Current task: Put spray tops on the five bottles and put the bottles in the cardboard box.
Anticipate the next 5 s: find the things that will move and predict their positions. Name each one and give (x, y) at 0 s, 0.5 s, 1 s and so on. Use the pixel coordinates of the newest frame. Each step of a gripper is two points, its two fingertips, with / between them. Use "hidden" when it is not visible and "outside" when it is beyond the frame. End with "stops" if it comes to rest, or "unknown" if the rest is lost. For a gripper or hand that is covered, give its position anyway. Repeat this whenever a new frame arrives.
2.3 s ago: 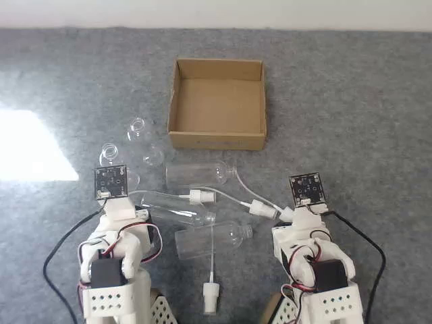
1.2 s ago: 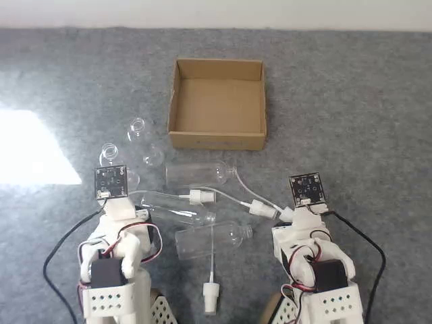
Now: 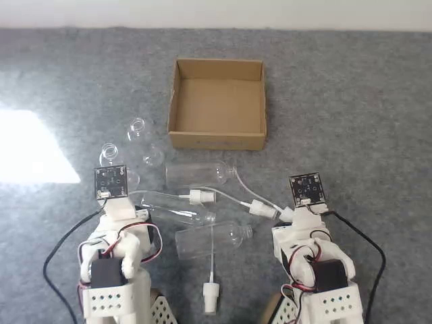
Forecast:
left gripper: (128, 213)/(134, 213) (128, 213)/(134, 213) (128, 213)/(134, 213) (109, 202)/(115, 200) (46, 198)/(51, 194) (24, 205)/(31, 201) (4, 216)/(29, 196) (4, 216)/(31, 195) stops
right gripper: (286, 223)/(291, 221) (286, 223)/(291, 221) (290, 220)/(295, 219) (291, 194)/(296, 194) (294, 164)/(300, 163) (243, 170)/(260, 156) (191, 153)/(217, 135) (152, 150)/(178, 131) (132, 145)/(158, 127) (130, 147)/(156, 128) (132, 150)/(156, 131)

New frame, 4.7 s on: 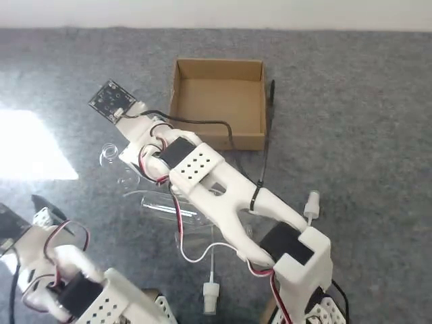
clear plastic bottle: hidden hidden hidden (144, 144) (148, 140) (153, 134) (178, 150) (223, 165) (273, 169) (323, 173) (368, 176)
left gripper: (3, 216)/(32, 195) (3, 216)/(34, 196) (3, 216)/(34, 196) (3, 216)/(34, 196) (3, 216)/(34, 196) (3, 216)/(34, 196) (3, 216)/(34, 196) (0, 205)/(28, 180) (65, 182)/(93, 172) (130, 159)/(157, 164) (198, 156)/(219, 174)
right gripper: (131, 149)/(157, 130) (133, 151)/(156, 132) (134, 150)/(153, 134) (135, 148)/(153, 133) (138, 144)/(157, 129) (143, 138)/(163, 122) (167, 156)/(188, 138) (211, 175)/(235, 157) (260, 173)/(288, 161) (309, 171)/(340, 166) (351, 171)/(386, 173)

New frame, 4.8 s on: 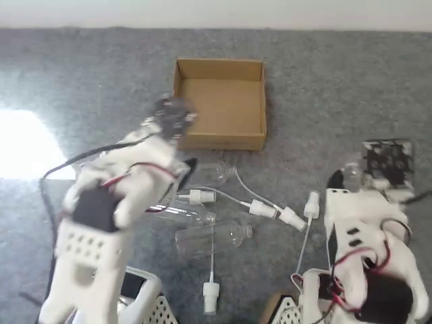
clear plastic bottle: (354, 175) (390, 179) (401, 184) (410, 188) stops
white spray top with straight tube: (309, 219) (309, 219) (309, 219) (309, 219) (309, 219) (311, 218) (312, 212) (310, 205) (311, 204) (314, 201) (315, 200)
left gripper: (169, 145)/(196, 159) (242, 172)/(254, 196) (265, 187)/(273, 214) (285, 199)/(290, 228) (290, 200)/(293, 227) (292, 202)/(295, 228) (289, 200)/(293, 222) (287, 196)/(292, 216) (288, 192)/(294, 211) (290, 192)/(296, 210) (292, 192)/(298, 207)
right gripper: (339, 169)/(372, 169) (369, 173)/(407, 180) (384, 176)/(419, 186) (396, 179)/(428, 192) stops

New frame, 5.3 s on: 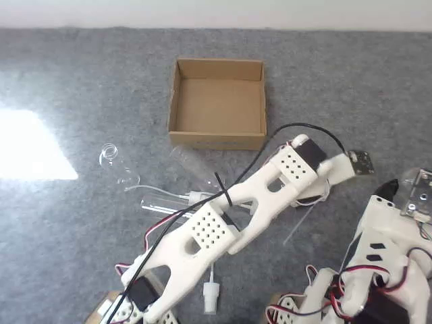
clear plastic bottle: (410, 188) (412, 187) (413, 184) (382, 172) (321, 168) (260, 174) (231, 183) (215, 188) (208, 192) (210, 191) (213, 188)
white spray top with curved tube: hidden hidden hidden (216, 71) (177, 96) (115, 144) (74, 192) (63, 203) (74, 210) (95, 186) (120, 154)
left gripper: (292, 193)/(298, 204) (279, 135)/(287, 144) (275, 99)/(287, 108) (232, 61)/(255, 71) (167, 78)/(201, 87) (97, 126)/(142, 133) (48, 178)/(96, 178) (32, 197)/(80, 187) (43, 207)/(89, 197) (68, 182)/(109, 172) (97, 148)/(132, 139)
right gripper: (396, 179)/(428, 192) (398, 178)/(429, 190) (399, 174)/(430, 187) (364, 166)/(400, 173) (304, 171)/(340, 163) (247, 186)/(280, 161) (219, 197)/(248, 167) (204, 204)/(230, 173) (198, 210)/(222, 179) (200, 209)/(222, 178) (204, 205)/(226, 175)

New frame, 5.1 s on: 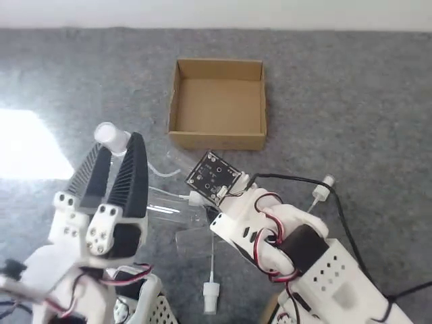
clear plastic bottle: (213, 187) (212, 187) (206, 191) (206, 191) (206, 191) (206, 189) (209, 190) (209, 189) (209, 189) (212, 185) (226, 166)
white spray top with curved tube: (125, 147) (140, 143) (153, 145) (157, 144) (165, 145) (174, 147) (188, 153) (194, 162) (200, 171) (208, 174) (225, 158)
left gripper: (103, 141)/(136, 132) (121, 136)/(151, 128) (136, 138)/(165, 132) (142, 137)/(171, 132) (151, 136)/(177, 132) (160, 139)/(186, 135) (173, 143)/(200, 144) (177, 146)/(206, 156) (180, 150)/(212, 167) (174, 152)/(210, 172) (131, 144)/(175, 147)
right gripper: (205, 205)/(226, 175) (201, 200)/(225, 173) (196, 206)/(219, 178) (196, 206)/(219, 178) (196, 205)/(219, 178) (196, 204)/(221, 176) (198, 205)/(223, 176) (200, 207)/(224, 178) (203, 208)/(225, 179) (207, 204)/(229, 177) (218, 179)/(244, 161)

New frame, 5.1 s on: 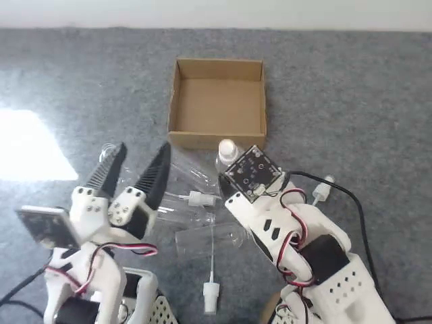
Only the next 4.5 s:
clear plastic bottle: (229, 162) (213, 126) (196, 90) (184, 69) (181, 61) (180, 58) (185, 58) (198, 61) (198, 63) (197, 70)
white spray top with curved tube: (228, 155) (210, 117) (192, 80) hidden hidden hidden (178, 45) (194, 49) (196, 51) hidden
left gripper: (123, 142)/(168, 142) (112, 142)/(156, 138) (102, 142)/(145, 134) (94, 143)/(136, 132) (72, 146)/(114, 130) (67, 147)/(109, 129) stops
right gripper: (221, 174)/(247, 157) (202, 137)/(227, 120) (184, 100)/(208, 84) (171, 78)/(195, 63) (166, 65)/(190, 53) (168, 65)/(192, 53) (174, 66)/(198, 55) (184, 65)/(210, 57) (185, 67)/(211, 59) (186, 78)/(211, 69)

